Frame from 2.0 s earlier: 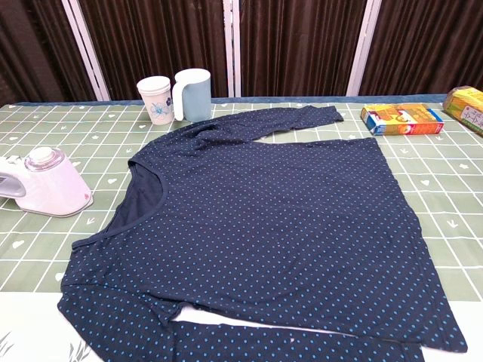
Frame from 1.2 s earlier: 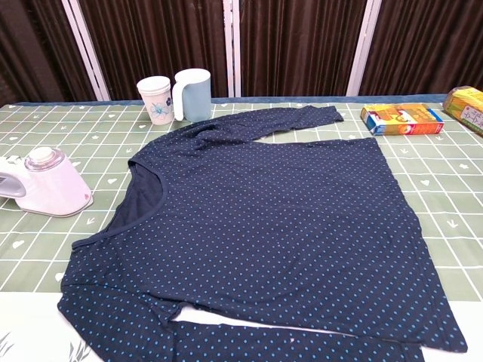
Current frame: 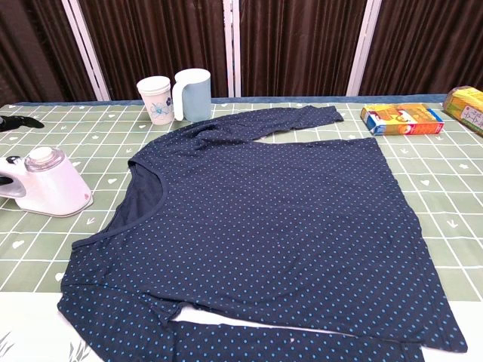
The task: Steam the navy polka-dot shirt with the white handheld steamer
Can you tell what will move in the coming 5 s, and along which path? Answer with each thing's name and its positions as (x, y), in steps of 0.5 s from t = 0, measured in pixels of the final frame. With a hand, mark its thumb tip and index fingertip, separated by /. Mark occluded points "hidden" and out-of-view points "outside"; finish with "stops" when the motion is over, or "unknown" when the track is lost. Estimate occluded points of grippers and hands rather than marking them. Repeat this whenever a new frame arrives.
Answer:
white handheld steamer: (35, 183) (40, 178) (45, 175) (64, 149) (111, 137) (169, 164) (198, 186) (206, 199) (222, 219) (233, 238) (216, 226)
five-fingered robot hand: (12, 180)/(43, 126) (22, 175)/(35, 153) (28, 176)/(39, 155) (46, 151)/(56, 128) (93, 138)/(104, 114) (152, 161)/(163, 139) (181, 181)/(194, 160) (188, 192)/(203, 171) (202, 210)/(221, 189) (213, 225)/(233, 204) (197, 214)/(216, 193)

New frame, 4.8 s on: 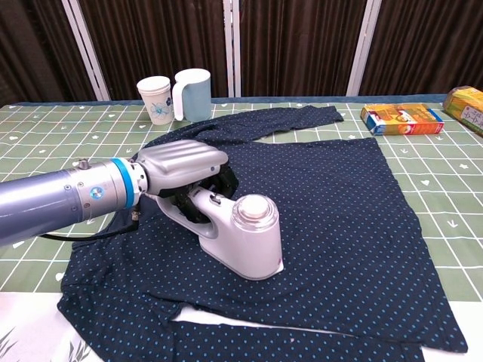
white handheld steamer: (227, 233) (200, 215) (179, 202) (180, 203) (203, 218) (225, 233) (220, 230) (205, 221) (184, 213) (165, 206) (151, 179)
five-fingered robot hand: (208, 221)/(227, 200) (181, 204)/(199, 184) (160, 193)/(177, 172) (160, 195)/(177, 174) (183, 208)/(201, 188) (205, 222)/(225, 201) (200, 220)/(219, 198) (186, 213)/(205, 191) (166, 205)/(184, 183) (146, 200)/(163, 178) (133, 169)/(148, 148)

